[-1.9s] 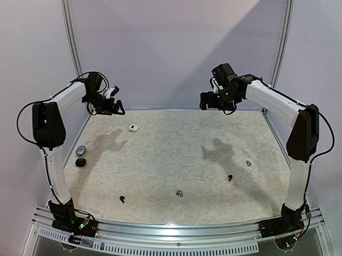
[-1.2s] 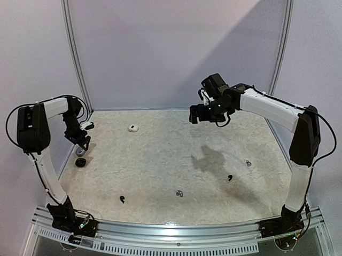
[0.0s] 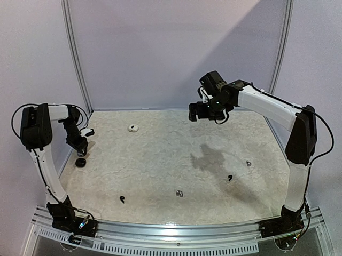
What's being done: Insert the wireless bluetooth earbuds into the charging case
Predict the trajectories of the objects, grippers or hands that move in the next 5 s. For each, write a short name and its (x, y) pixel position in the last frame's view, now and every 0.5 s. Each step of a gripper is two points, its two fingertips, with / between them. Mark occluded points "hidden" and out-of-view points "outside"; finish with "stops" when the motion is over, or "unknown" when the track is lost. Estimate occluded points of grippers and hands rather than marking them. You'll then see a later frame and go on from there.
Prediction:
purple charging case: (81, 152) (106, 137) (130, 122) (138, 126) (139, 127) (140, 129) (142, 126) (143, 116) (136, 120) (132, 123) (131, 124)
robot's left gripper: (79, 151)/(85, 154) (98, 119)/(103, 126) (131, 114)/(130, 130) (140, 116)/(139, 133) (142, 115)/(141, 132) (141, 121)/(140, 138) (128, 112)/(132, 144) (117, 135)/(116, 157) (129, 125)/(124, 140) (128, 129)/(125, 138) (131, 131)/(128, 139)
robot's right gripper: (189, 118)/(209, 118) (189, 110)/(209, 110) (163, 102)/(177, 105) (145, 127)/(154, 129) (142, 123)/(149, 125) (137, 130)/(141, 131) (140, 130)/(145, 130) (145, 118)/(146, 114) (133, 128)/(134, 120) (130, 130)/(131, 123) (129, 130)/(130, 123)

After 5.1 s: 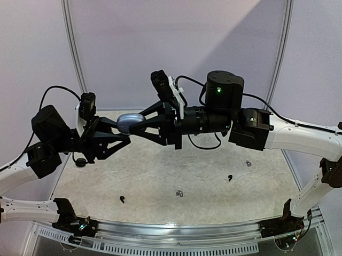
purple charging case: (131, 124) (131, 125) (132, 125) (133, 128) (134, 132) (135, 136) (137, 140) (139, 143) (142, 147) (142, 145) (142, 144)
robot's left gripper: (132, 131)/(129, 141) (134, 131)/(130, 142) (134, 132)/(131, 142) (135, 133)/(132, 142) (136, 136)/(134, 143) (137, 138)/(136, 147) (137, 145)/(137, 155) (139, 148)/(139, 156) (141, 154)/(142, 161) (141, 150)/(142, 156) (140, 150)/(142, 156)
robot's right gripper: (129, 130)/(131, 122) (129, 130)/(131, 122) (130, 131)/(131, 123) (131, 134)/(132, 126) (132, 136)/(133, 128) (134, 143)/(139, 127) (137, 141)/(143, 127) (137, 137)/(145, 123) (156, 96)/(166, 90) (247, 136)/(256, 137) (251, 149)/(258, 149)

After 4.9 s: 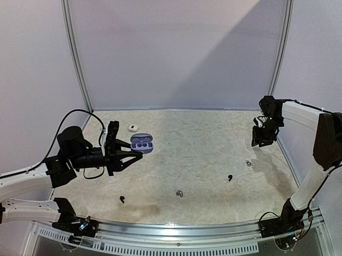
silver-purple clip earbud: (248, 163) (248, 163) (247, 164) (244, 164) (240, 165) (236, 164) (234, 164) (233, 164) (230, 165) (228, 164) (227, 165)
robot's right gripper: (253, 145)/(259, 146) (251, 158)/(257, 158) (249, 163)/(254, 163) (246, 163)/(249, 164) (242, 163)/(245, 164) (238, 163)/(239, 164) (237, 162)/(238, 163) (235, 162)/(239, 163) (231, 162)/(235, 163) (228, 160)/(232, 161) (221, 160)/(225, 161)

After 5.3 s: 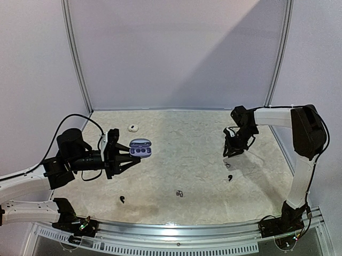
purple charging case: (140, 148) (140, 149) (140, 149) (140, 150) (140, 150) (140, 151) (139, 150) (137, 143) (133, 132) (130, 123) (130, 120)
silver-purple clip earbud: (227, 165) (227, 165) (226, 166) (225, 167) (222, 170) (219, 171) (215, 166) (191, 142) (155, 112) (136, 115) (135, 118)
robot's left gripper: (139, 153)/(140, 160) (138, 153)/(139, 160) (138, 153)/(139, 161) (138, 155)/(139, 162) (138, 155)/(139, 162) (138, 155)/(139, 162) (137, 155)/(139, 162) (135, 149)/(137, 155) (131, 137)/(135, 143) (130, 130)/(134, 134) (129, 127)/(134, 131)
robot's right gripper: (224, 156)/(228, 156) (229, 162)/(234, 162) (227, 163)/(231, 164) (225, 165)/(229, 165) (222, 166)/(226, 167) (220, 170)/(223, 170) (219, 169)/(221, 169) (201, 149)/(203, 148) (153, 109)/(156, 108) (138, 115)/(141, 114) (137, 118)/(139, 117)

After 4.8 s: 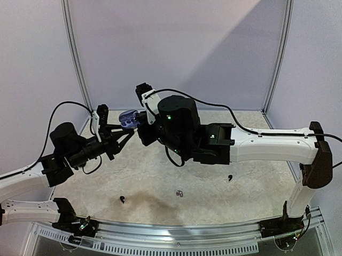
silver-purple clip earbud: (136, 116) (135, 118) (135, 118) (135, 119) (135, 122) (135, 121) (136, 121) (136, 124) stops
silver-purple clip earbud: (180, 194) (180, 194) (180, 194) (180, 194) (180, 194) (180, 194) (180, 194) (180, 194) (179, 194) (177, 195) (172, 197)
robot's right gripper: (137, 116)/(140, 115) (137, 117)/(139, 115) (136, 117)/(139, 116) (135, 119)/(141, 116) (134, 122)/(142, 118) (138, 131)/(146, 125) (160, 113)/(171, 106) (174, 157)/(183, 154) (181, 187)/(187, 184) (176, 192)/(182, 189) (174, 198)/(177, 195)

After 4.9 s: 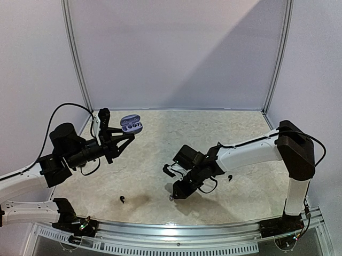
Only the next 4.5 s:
robot's right gripper: (174, 197)/(177, 195) (172, 196)/(177, 192) (171, 192)/(174, 185) (172, 194)/(172, 188) (173, 195)/(172, 188) (173, 197)/(172, 191) (171, 198)/(170, 191) (169, 191)/(168, 185) (170, 193)/(169, 187) (171, 199)/(170, 193)

